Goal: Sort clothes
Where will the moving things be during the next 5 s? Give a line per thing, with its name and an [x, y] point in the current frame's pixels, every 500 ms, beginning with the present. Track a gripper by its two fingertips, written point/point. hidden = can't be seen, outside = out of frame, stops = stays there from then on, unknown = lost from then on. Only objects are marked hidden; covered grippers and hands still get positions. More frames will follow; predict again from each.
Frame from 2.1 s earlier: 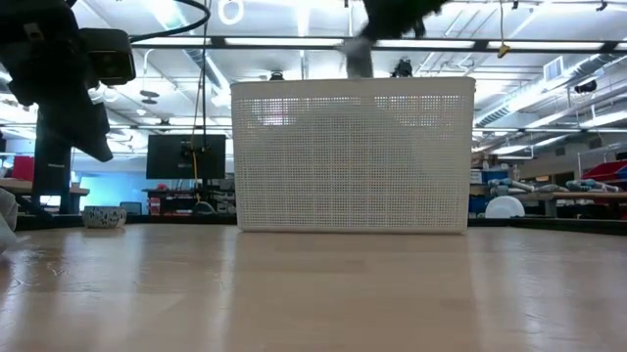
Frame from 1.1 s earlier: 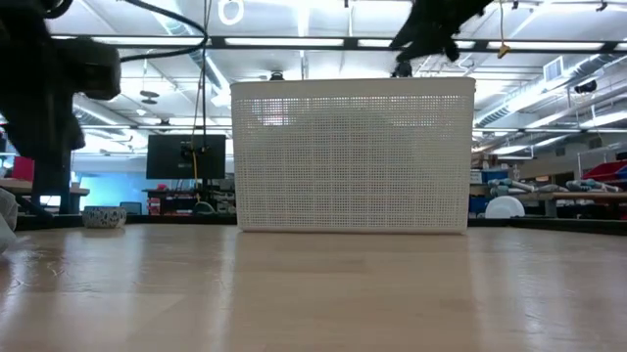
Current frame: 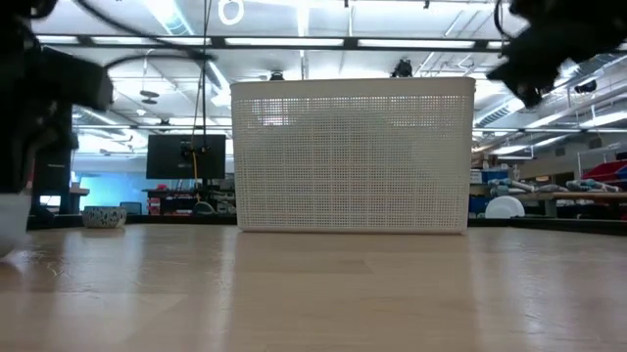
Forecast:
gray shirt: [8, 224] [54, 154] [238, 119] [254, 78] [294, 29] [361, 49] [368, 90] hidden hidden hidden hidden
purple sock: hidden hidden [257, 234] [273, 233] stops
robot's left gripper: [7, 205]/[7, 205] [116, 24]/[116, 24] outside outside outside outside [335, 60]/[336, 60] [343, 139]/[346, 136] [327, 111]/[333, 103] outside [266, 47]/[264, 33]
robot's right gripper: [503, 55]/[489, 77] [502, 168]/[496, 183] [476, 148]/[470, 163] [475, 147]/[469, 162] [474, 144]/[468, 159] stops

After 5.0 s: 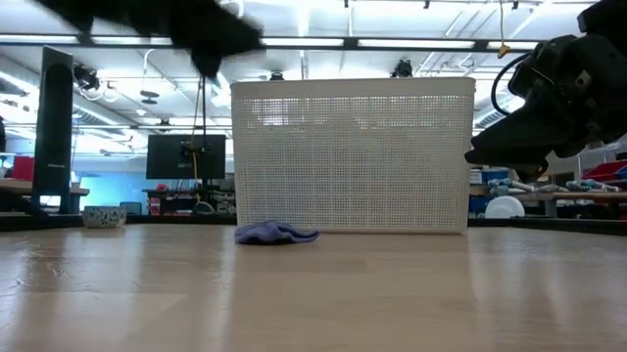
purple sock: [273, 233] [273, 233] [298, 201] [335, 68] [331, 45] [319, 86] hidden hidden hidden hidden hidden
robot's left gripper: [266, 47]/[264, 33] [287, 180]/[287, 178] [313, 217]/[313, 217] [352, 6]/[352, 6] [332, 5]/[333, 4] [320, 30]/[325, 27] outside outside [198, 64]/[193, 55] [177, 68]/[171, 58] [158, 55]/[149, 44]

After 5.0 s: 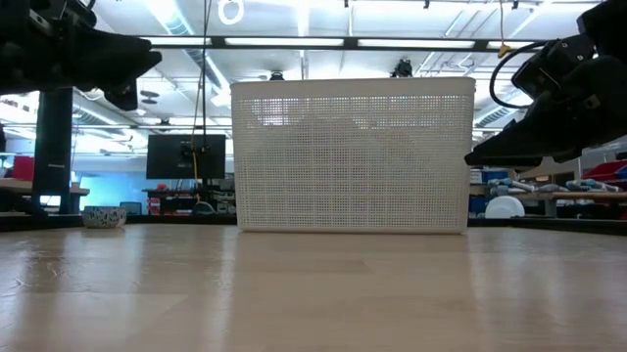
robot's left gripper: [158, 55]/[149, 44] [158, 74]/[149, 65] [157, 90]/[147, 82] [158, 81]/[148, 72] stops
robot's right gripper: [475, 152]/[467, 160] [476, 155]/[467, 162] [476, 154]/[467, 162] [464, 122]/[456, 130] [492, 122]/[483, 133] [515, 98]/[503, 110] [516, 72]/[501, 88] [499, 90]/[488, 103] [489, 102]/[481, 113] [477, 133]/[483, 137] [475, 132]/[482, 136]

